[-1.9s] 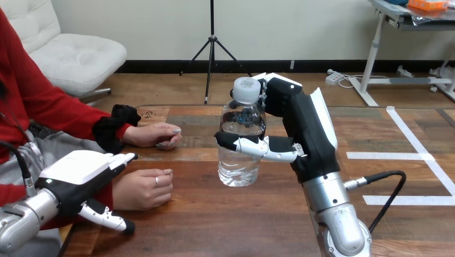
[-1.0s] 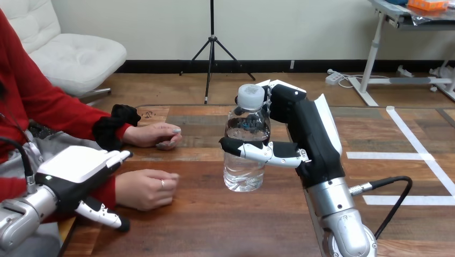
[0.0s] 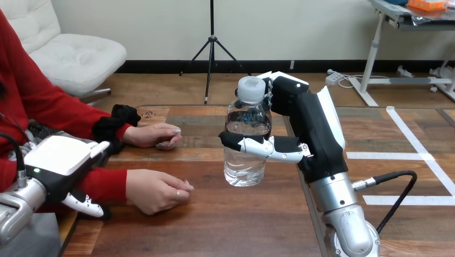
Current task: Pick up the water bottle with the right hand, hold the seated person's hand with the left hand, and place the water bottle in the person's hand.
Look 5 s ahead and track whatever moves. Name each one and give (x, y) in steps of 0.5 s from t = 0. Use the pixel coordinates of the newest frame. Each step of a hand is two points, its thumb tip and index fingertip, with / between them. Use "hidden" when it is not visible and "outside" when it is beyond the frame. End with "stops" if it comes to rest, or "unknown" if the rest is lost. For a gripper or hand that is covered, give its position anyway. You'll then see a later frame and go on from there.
clear water bottle: (247, 133) (248, 135) (250, 137) (250, 137) (250, 136) (250, 135) (250, 134) (250, 135) (248, 138) (245, 141) (241, 141)
left robot hand: (107, 215)/(111, 146) (105, 213)/(109, 146) (105, 212)/(108, 148) (105, 211)/(107, 154) (104, 209)/(106, 156) (103, 206)/(105, 156) (101, 204)/(105, 156) (104, 202)/(108, 156) (110, 199)/(113, 155) (119, 197)/(122, 153) (134, 195)/(138, 150)
right robot hand: (221, 136)/(237, 93) (222, 138)/(238, 95) (223, 140)/(239, 97) (224, 140)/(240, 97) (224, 138)/(240, 96) (224, 137)/(240, 95) (223, 136)/(240, 94) (223, 137)/(239, 94) (222, 140)/(238, 98) (220, 144)/(235, 102) (216, 143)/(231, 102)
human hand (with ring) on the left: (192, 187)/(188, 196) (193, 186)/(190, 195) (193, 186)/(191, 195) (192, 183)/(191, 192) (192, 181)/(191, 190) (191, 180)/(191, 188) (191, 178)/(191, 187) (193, 175)/(194, 183) (197, 171)/(201, 176) (202, 162)/(207, 169) (201, 149)/(203, 157)

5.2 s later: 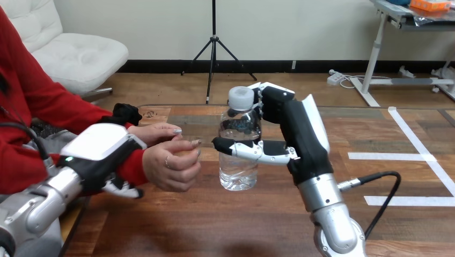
clear water bottle: (240, 140) (234, 140) (230, 140) (225, 139) (218, 138) (215, 137) (214, 136) (214, 136) (213, 136) (212, 137) (215, 142)
left robot hand: (141, 194)/(146, 148) (154, 189)/(160, 142) (159, 190)/(165, 141) (161, 194)/(166, 143) (164, 199)/(168, 146) (168, 201)/(173, 148) (171, 201)/(178, 150) (173, 201)/(179, 150) (173, 202)/(179, 150) (172, 203)/(178, 150) (172, 206)/(181, 152)
right robot hand: (214, 143)/(230, 102) (209, 142)/(225, 102) (206, 141)/(220, 102) (201, 140)/(216, 100) (194, 140)/(210, 99) (191, 139)/(207, 97) (190, 139)/(205, 97) (189, 139)/(205, 97) (188, 139)/(204, 97) (188, 140)/(204, 95) (192, 138)/(207, 84)
human hand (with ring) on the left: (198, 143)/(199, 151) (205, 137)/(207, 143) (206, 133)/(209, 138) (199, 134)/(204, 132) (191, 137)/(196, 124) (193, 146)/(208, 139) (198, 150)/(226, 162) (197, 150)/(226, 162) (197, 150)/(225, 162) (197, 150)/(224, 163) (199, 154)/(227, 168)

